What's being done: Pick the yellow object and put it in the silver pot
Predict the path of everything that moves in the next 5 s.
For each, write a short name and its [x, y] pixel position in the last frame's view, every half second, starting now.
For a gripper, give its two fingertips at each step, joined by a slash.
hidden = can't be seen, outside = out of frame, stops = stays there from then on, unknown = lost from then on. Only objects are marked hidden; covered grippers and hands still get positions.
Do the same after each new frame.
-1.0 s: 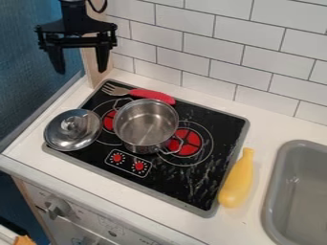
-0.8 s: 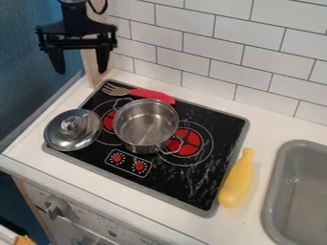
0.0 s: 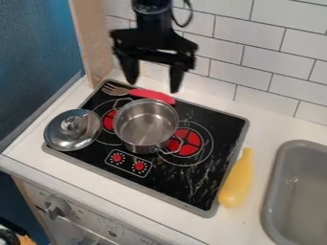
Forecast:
yellow toy banana: [238, 181] [238, 181] [238, 181] [238, 181] [237, 181] [235, 173] [219, 151] [189, 112] [154, 109] [145, 117] [144, 120]
black robot gripper: [132, 83]/[174, 92] [190, 123]/[233, 134] [228, 168]/[268, 193] [216, 170]/[253, 196] [213, 175]/[248, 202] [217, 176]/[244, 196] [200, 158]/[229, 170] [171, 123]/[201, 127] [138, 123]/[168, 123] [129, 127]/[159, 126] [124, 115]/[161, 117]

